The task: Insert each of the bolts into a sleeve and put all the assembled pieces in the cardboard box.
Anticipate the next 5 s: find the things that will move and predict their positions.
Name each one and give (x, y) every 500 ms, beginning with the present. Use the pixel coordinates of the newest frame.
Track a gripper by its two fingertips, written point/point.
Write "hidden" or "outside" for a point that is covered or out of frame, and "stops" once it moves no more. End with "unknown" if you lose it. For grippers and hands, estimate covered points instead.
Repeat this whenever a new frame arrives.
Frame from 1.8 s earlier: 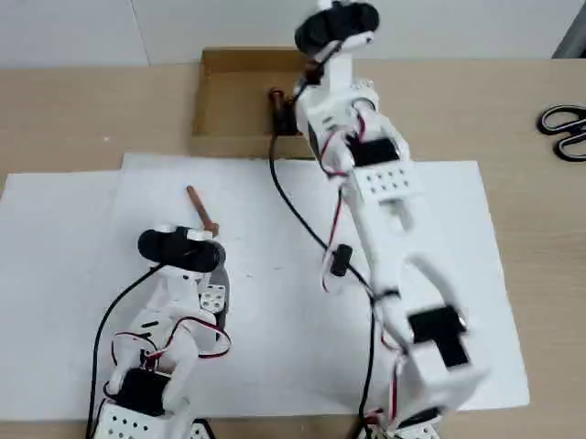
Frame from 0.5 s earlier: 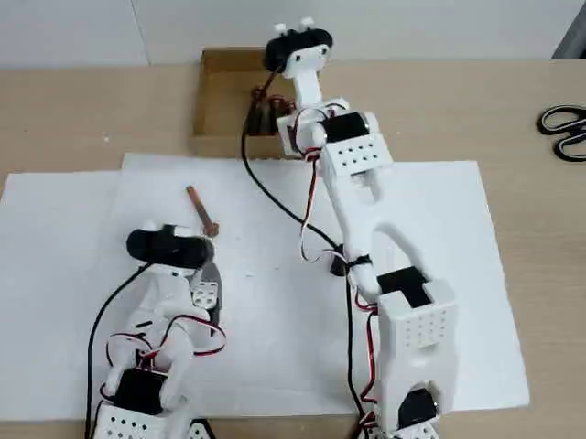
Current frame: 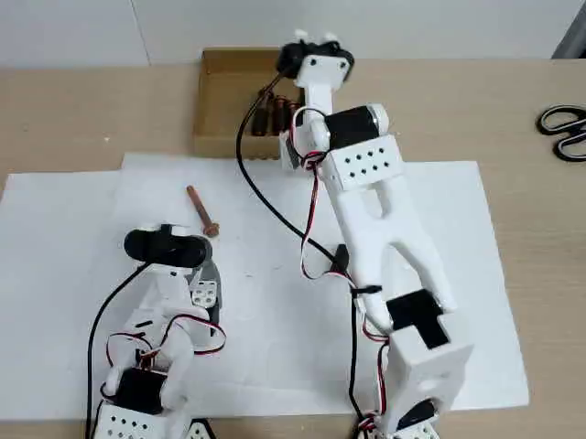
black sleeve: (341, 261) (341, 261) (341, 261) (341, 261) (340, 260) (338, 259) (336, 259) (341, 249) (363, 262) (389, 282) hidden
left gripper: (198, 240)/(206, 241) (198, 240)/(206, 241) (198, 240)/(206, 241) (198, 240)/(206, 241) (198, 240)/(206, 241) (198, 240)/(206, 241) (198, 240)/(206, 241) (194, 240)/(202, 241) (186, 222)/(197, 224) (176, 199)/(191, 203) (176, 197)/(197, 198)
right gripper: (289, 152)/(318, 150) (300, 201)/(331, 200) (310, 240)/(344, 235) (317, 256)/(351, 250) (322, 261)/(354, 256) (325, 263)/(350, 256) (326, 263)/(348, 255) (330, 252)/(352, 246) (352, 262)/(374, 260) (379, 278)/(399, 281) (391, 285)/(412, 291)

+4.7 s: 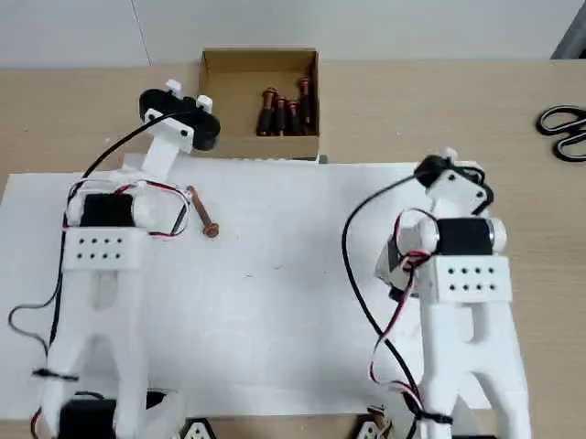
copper bolt: (203, 212) (203, 212) (203, 212) (203, 213) (202, 204) (195, 194) (176, 202) (174, 220) stops
white paper sheet: (249, 272) (249, 272) (249, 272) (249, 272) (244, 271) (238, 270) stops
left gripper: (172, 190)/(189, 195) (179, 201)/(202, 200) (185, 212)/(215, 205) (189, 220)/(221, 213) (192, 213)/(214, 207) (190, 201)/(201, 194) (173, 204)/(184, 191) (150, 211)/(176, 178) (155, 225)/(198, 192) (152, 220)/(200, 212) (141, 203)/(170, 214)

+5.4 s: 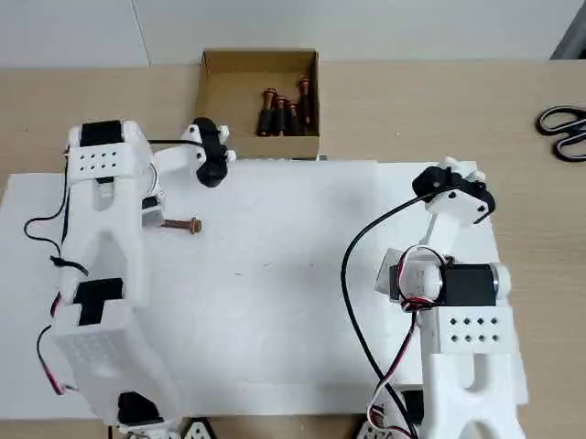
copper bolt: (173, 224) (173, 224) (174, 221) (178, 208) hidden (214, 152) (204, 193) (223, 233) (252, 253) stops
black sleeve: hidden hidden hidden hidden (397, 267) (380, 285) (333, 274) (291, 274) (286, 273) (286, 273) (282, 270)
left gripper: (149, 190)/(156, 226) (164, 199)/(170, 239) (181, 204)/(183, 237) (190, 197)/(192, 208) (211, 165)/(217, 174) (207, 146)/(220, 150) (189, 185)/(206, 183) (203, 235)/(222, 231) (231, 251)/(249, 251) stops
right gripper: (397, 288)/(418, 293) (397, 288)/(418, 293) (397, 288)/(418, 293) (395, 284)/(417, 287) (384, 271)/(408, 269) (367, 288)/(391, 281) (321, 282)/(343, 270) (280, 281)/(300, 267) (274, 281)/(294, 262) (274, 283)/(292, 261) (270, 280)/(287, 255)

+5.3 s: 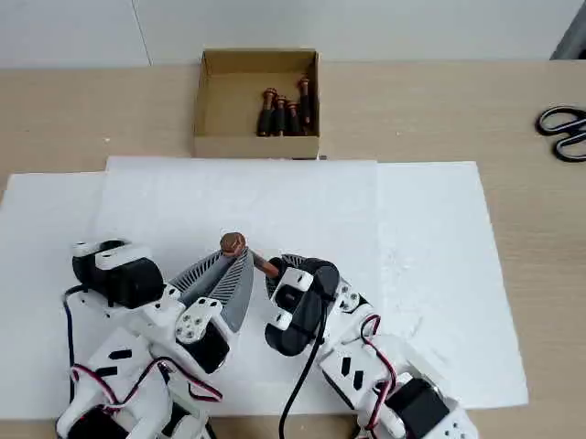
copper bolt: (249, 255) (238, 241) (249, 250) (260, 260) (273, 269) (277, 273) (316, 210) hidden hidden hidden hidden
black sleeve: (280, 272) (278, 273) (279, 273) (279, 273) (280, 275) (279, 276) (318, 213) hidden hidden hidden hidden
left gripper: (230, 251)/(249, 249) (219, 237)/(238, 235) (231, 247)/(249, 246) (242, 257)/(261, 260) (249, 268)/(273, 283) (247, 275)/(277, 298) (212, 260)/(232, 262) (188, 242)/(196, 243) (182, 239)/(190, 240) stops
right gripper: (268, 282)/(285, 257) (267, 283)/(284, 258) (267, 282)/(283, 257) (266, 281)/(282, 256) (266, 281)/(281, 255) (266, 283)/(280, 255) (301, 221)/(326, 198) (291, 102)/(311, 91) (278, 70)/(297, 62) (254, 94)/(273, 86) (255, 95)/(287, 76)

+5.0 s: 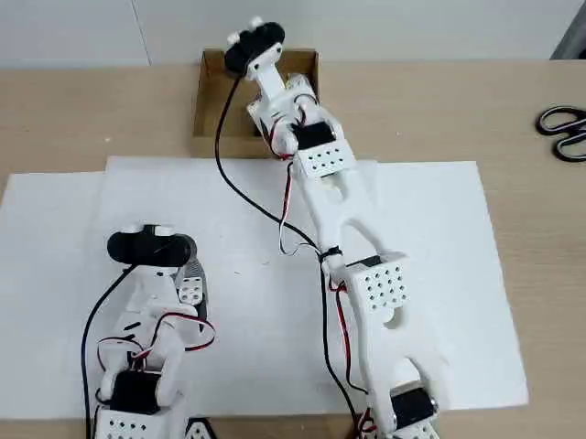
left gripper: (182, 239)/(190, 240) (168, 238)/(177, 239) (143, 235)/(151, 236) stops
right gripper: (255, 95)/(287, 76) (255, 71)/(287, 56) (272, 91)/(308, 73) (361, 137)/(397, 129) (426, 193)/(460, 191) (400, 264)/(423, 260) (394, 242)/(405, 237) stops

